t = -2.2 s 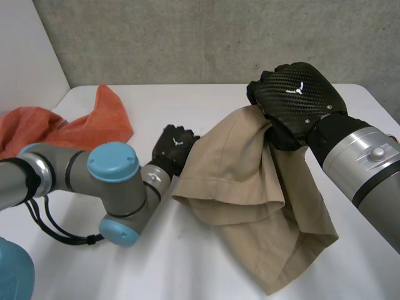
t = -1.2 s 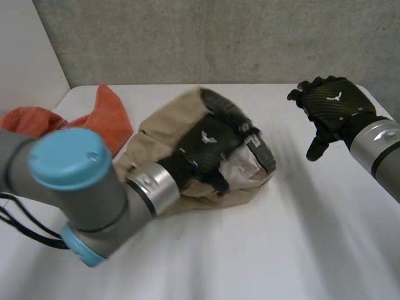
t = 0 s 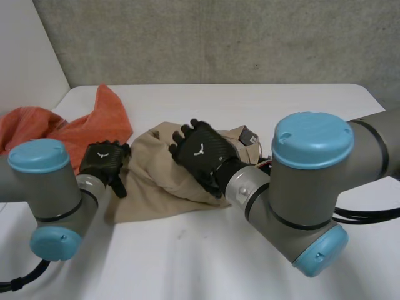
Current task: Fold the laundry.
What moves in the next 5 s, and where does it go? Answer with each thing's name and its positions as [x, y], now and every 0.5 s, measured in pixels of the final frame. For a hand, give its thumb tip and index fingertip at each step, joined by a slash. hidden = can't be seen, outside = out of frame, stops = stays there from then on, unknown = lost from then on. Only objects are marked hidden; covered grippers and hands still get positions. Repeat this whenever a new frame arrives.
khaki shorts: [184, 172] [198, 164] [220, 153] [203, 73] [205, 142] [210, 172] [211, 174] [211, 175] [211, 175] [211, 175] [214, 164]
left robot hand: [123, 195]/[129, 151] [127, 156]/[135, 134] [128, 114]/[138, 91] [118, 73]/[125, 48] [127, 187]/[141, 149] [124, 221]/[134, 184] [131, 232]/[140, 199] [143, 244]/[152, 216] [141, 246]/[154, 210] [139, 249]/[152, 217] [127, 214]/[139, 182]
right robot hand: [217, 195]/[173, 151] [245, 157]/[221, 129] [301, 115]/[278, 86] [288, 64]/[274, 31] [291, 168]/[273, 138] [306, 199]/[289, 172] [308, 203]/[293, 175] [306, 206]/[292, 178] [306, 206]/[292, 178] [306, 206]/[292, 178] [310, 196]/[296, 170]

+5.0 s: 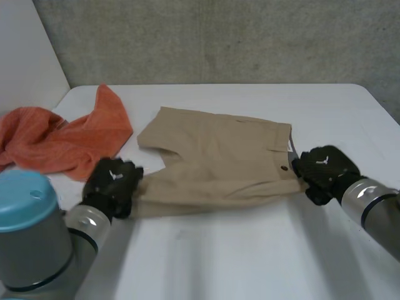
khaki shorts: [214, 164] [220, 171] [222, 53] [208, 124] [224, 194] [228, 196] [241, 173] [241, 175] [241, 175] [253, 180] [281, 186]
left robot hand: [127, 214]/[139, 182] [106, 156]/[118, 128] outside [134, 139]/[143, 112] [114, 247]/[135, 214] [149, 171]/[163, 142] [189, 121]/[196, 104] [189, 122]/[201, 78] [168, 167]/[182, 111] [157, 177]/[172, 118] [145, 163]/[158, 100]
right robot hand: [310, 196]/[296, 170] [333, 165]/[311, 139] outside [292, 140]/[280, 116] [334, 240]/[304, 213] [329, 226]/[311, 197] [336, 176]/[322, 148] [340, 166]/[331, 115] [317, 224]/[302, 175] [330, 198]/[321, 178] [313, 165]/[291, 130]

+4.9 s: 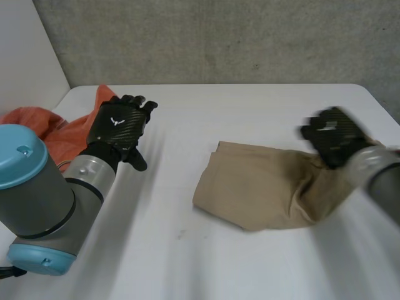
khaki shorts: [278, 185] [291, 188] [294, 188] [297, 189] [286, 181] [259, 187] [252, 190] [252, 190] [252, 191] [250, 189] [251, 185]
left robot hand: [143, 167]/[156, 104] [155, 148]/[166, 83] [159, 159]/[172, 95] [163, 170]/[177, 107] [158, 170]/[170, 106] [172, 140]/[184, 73] [187, 139]/[205, 71] [201, 148]/[226, 80] [214, 157]/[247, 89] [216, 165]/[249, 98] [212, 171]/[244, 106]
right robot hand: [326, 164]/[304, 133] [261, 169]/[241, 118] [327, 189]/[313, 154] [394, 209]/[385, 191] [320, 172]/[296, 143] [268, 165]/[246, 112] [274, 184]/[254, 127] [291, 208]/[275, 153] [309, 232]/[296, 179] [293, 222]/[286, 172] [286, 200]/[282, 160]

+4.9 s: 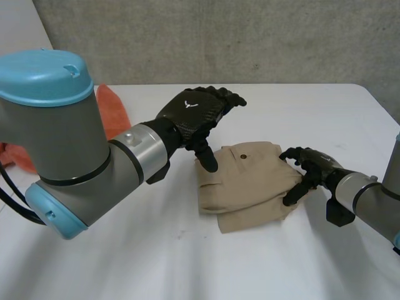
khaki shorts: [251, 185] [253, 181] [295, 153] [355, 131] [365, 136] stops
orange towel: [68, 137] [68, 137] [68, 137] [68, 137] [68, 137] [68, 137] [68, 137] [68, 137] [68, 137] [133, 150] [161, 160]
left robot hand: [213, 169]/[244, 104] [209, 177]/[240, 113] [201, 182]/[231, 120] [199, 184]/[227, 123] [189, 175]/[214, 114] [126, 150]/[144, 93] [77, 136]/[88, 89] [138, 140]/[150, 91] [93, 156]/[99, 130] [160, 165]/[172, 132] [172, 174]/[187, 138]
right robot hand: [286, 202]/[281, 157] [288, 184]/[286, 162] [332, 142]/[326, 125] [390, 128]/[390, 111] [399, 134]/[398, 114] outside [279, 190]/[245, 137] [306, 199]/[278, 145] [311, 205]/[284, 150] [326, 194]/[302, 139] [309, 186]/[286, 139]

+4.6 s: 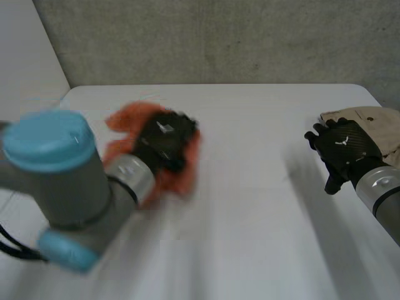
orange towel: [149, 153] [164, 162] [180, 171] [195, 180] [203, 178] [211, 176] [216, 176] [215, 176] [215, 175] [218, 175] [208, 169]
left robot hand: [180, 167]/[194, 130] [170, 176]/[185, 141] [160, 186]/[175, 151] [150, 195]/[165, 162] [135, 180]/[146, 148] [121, 166]/[126, 134] [113, 173]/[119, 131] [118, 200]/[131, 157] [130, 189]/[142, 152] [136, 166]/[144, 140] [124, 138]/[131, 113]
right robot hand: [329, 191]/[307, 136] [304, 185]/[280, 140] [279, 180]/[254, 144] [254, 174]/[227, 149] [281, 191]/[253, 156] [308, 209]/[278, 163] [326, 228]/[301, 180] [326, 214]/[308, 176] [317, 220]/[300, 179] [313, 216]/[298, 173] [302, 203]/[292, 175]

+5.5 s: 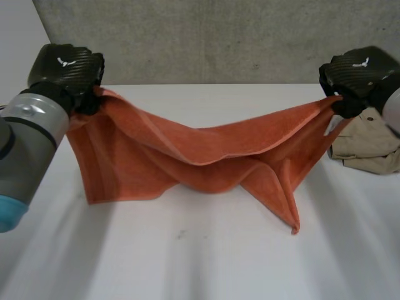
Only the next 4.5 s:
orange towel: [201, 153] [212, 172] [188, 44] [200, 161] [200, 161] [198, 156] [201, 161] [205, 166] [208, 169] [210, 170]
left robot hand: [93, 109]/[99, 86] [98, 136]/[107, 113] [56, 17]/[61, 1] [97, 188]/[107, 161] [85, 164]/[93, 141] [85, 160]/[91, 139] [80, 181]/[88, 159] [76, 202]/[84, 178] [80, 192]/[89, 170] [91, 162]/[98, 142]
right robot hand: [337, 109]/[327, 92] [321, 136]/[303, 119] [331, 11]/[324, 0] [305, 208]/[285, 184] [306, 218]/[292, 189] [305, 196]/[296, 178] [320, 201]/[308, 182] [334, 207]/[319, 187] [334, 192]/[319, 172] [325, 162]/[311, 143]

